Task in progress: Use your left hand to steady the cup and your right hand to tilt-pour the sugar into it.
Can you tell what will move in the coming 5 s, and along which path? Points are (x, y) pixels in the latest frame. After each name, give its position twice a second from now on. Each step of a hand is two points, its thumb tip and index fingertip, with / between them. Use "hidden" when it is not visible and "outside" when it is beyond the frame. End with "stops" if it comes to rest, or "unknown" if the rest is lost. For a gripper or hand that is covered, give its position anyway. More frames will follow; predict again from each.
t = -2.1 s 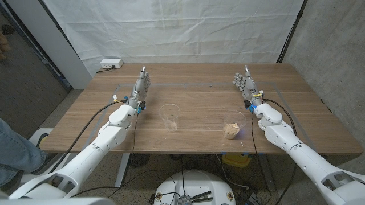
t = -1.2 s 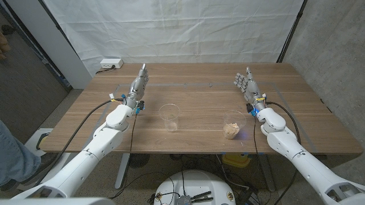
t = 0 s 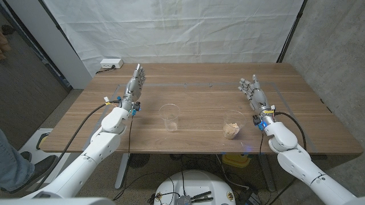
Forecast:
left robot hand: (139, 64)/(141, 67) (139, 64)/(142, 67) (140, 64)/(142, 67) (141, 63)/(142, 67) (142, 63)/(144, 67) (143, 64)/(145, 67) (142, 64)/(145, 67) (143, 64)/(145, 67) (144, 64)/(146, 67) (145, 62)/(148, 65) (147, 60)/(149, 64)
right robot hand: (254, 75)/(242, 79) (259, 81)/(245, 84) (263, 85)/(248, 87) (263, 89)/(248, 90) (262, 94)/(248, 93) (256, 97)/(248, 94) (246, 105)/(247, 94) (239, 114)/(247, 97) (237, 119)/(248, 102) (237, 125)/(250, 108) (235, 129)/(249, 112)

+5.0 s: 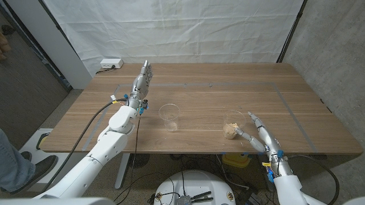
clear plastic cup: (233, 124) (233, 124) (233, 124) (233, 124) (230, 123) (229, 120) (229, 115) (228, 111) (225, 107) (223, 105) (221, 104)
brown sugar pieces: (231, 130) (231, 130) (231, 130) (231, 130) (229, 129) (227, 126) (227, 122) (226, 118) (224, 114) (222, 112) (220, 111)
left robot hand: (147, 60)/(149, 64) (147, 60)/(150, 64) (145, 61)/(148, 64) (141, 62)/(144, 65) (138, 63)/(141, 66) (139, 64)/(140, 66) (143, 68)/(141, 67) (146, 73)/(141, 69) (149, 83)/(143, 74) (154, 96)/(146, 82) (159, 105)/(150, 87)
right robot hand: (235, 129)/(249, 112) (231, 132)/(245, 114) (227, 132)/(242, 114) (224, 130)/(238, 113) (222, 128)/(233, 113) (221, 124)/(231, 111) (222, 118)/(231, 106) (221, 113)/(230, 101) (217, 110)/(228, 97) (215, 107)/(225, 95) (213, 106)/(224, 94)

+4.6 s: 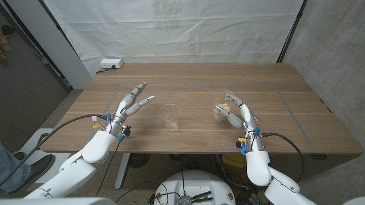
left robot hand: (155, 97)/(147, 83) (159, 106)/(150, 88) (164, 115)/(154, 94) (168, 120)/(155, 97) (170, 123)/(156, 100) (172, 123)/(159, 101) (176, 121)/(165, 100) (179, 118)/(170, 98) (180, 118)/(171, 98) (179, 119)/(169, 98) (179, 120)/(169, 99)

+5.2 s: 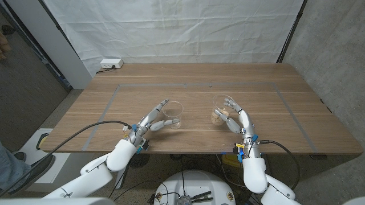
clear plastic cup: (173, 114) (173, 114) (175, 113) (175, 110) (172, 107) (169, 105) (169, 104) stops
clear plastic cup: (222, 109) (222, 109) (223, 109) (222, 107) (217, 99) (211, 92) (205, 87) (199, 83) (195, 81) (190, 81) (187, 80)
brown sugar pieces: (220, 117) (220, 117) (221, 116) (220, 114) (217, 107) (212, 98) (207, 93) (203, 88) (199, 86) (196, 85) (193, 84)
left robot hand: (180, 120)/(169, 100) (181, 120)/(172, 101) (182, 117)/(177, 103) (181, 114)/(178, 101) (177, 110)/(174, 98) (175, 108)/(172, 96) (174, 107)/(172, 95) (174, 107)/(172, 95) stops
right robot hand: (214, 110)/(225, 99) (215, 110)/(225, 99) (215, 110)/(226, 99) (215, 108)/(225, 97) (210, 101)/(220, 90) (204, 95)/(213, 83) (198, 92)/(207, 78) (193, 89)/(201, 73) (188, 89)/(195, 71) (184, 89)/(190, 71) (181, 88)/(186, 69)

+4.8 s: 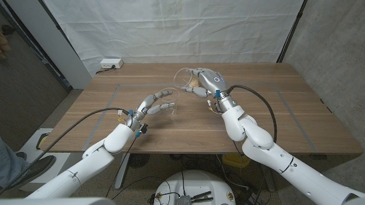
clear plastic cup: (188, 80) (186, 79) (183, 79) (181, 80) (180, 80) (180, 81) (180, 81) (177, 80) stops
brown sugar pieces: (194, 84) (191, 84) (188, 85) (184, 86) (181, 86) (180, 87) (179, 88) (175, 88) (173, 88) (173, 88) (170, 95)
right robot hand: (182, 89)/(187, 70) (180, 88)/(184, 68) (178, 88)/(180, 68) (176, 90)/(176, 70) (176, 91)/(174, 71) (177, 91)/(173, 72) (177, 92)/(172, 72) (176, 91)/(169, 71) stops

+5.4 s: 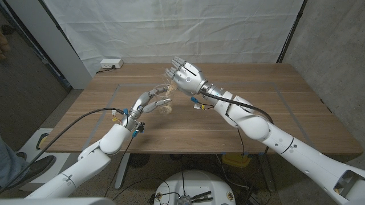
clear plastic cup: (176, 80) (175, 81) (174, 81) (174, 81) (175, 80) (175, 77) (178, 76) (182, 76) (188, 80) (193, 86) (196, 91)
left robot hand: (171, 100)/(168, 89) (172, 100)/(168, 89) (172, 99)/(168, 89) (172, 99)/(169, 89) (173, 99)/(169, 88) (172, 99)/(169, 89) (171, 99)/(168, 88) (169, 98)/(167, 86) (168, 96)/(164, 84) stops
right robot hand: (177, 89)/(166, 70) (177, 89)/(166, 71) (177, 89)/(166, 72) (177, 89)/(165, 72) (176, 88)/(166, 70) (174, 86)/(167, 67) (174, 85)/(173, 65) (175, 84)/(180, 65) (181, 85)/(189, 69) (186, 91)/(196, 77) (188, 93)/(199, 81)

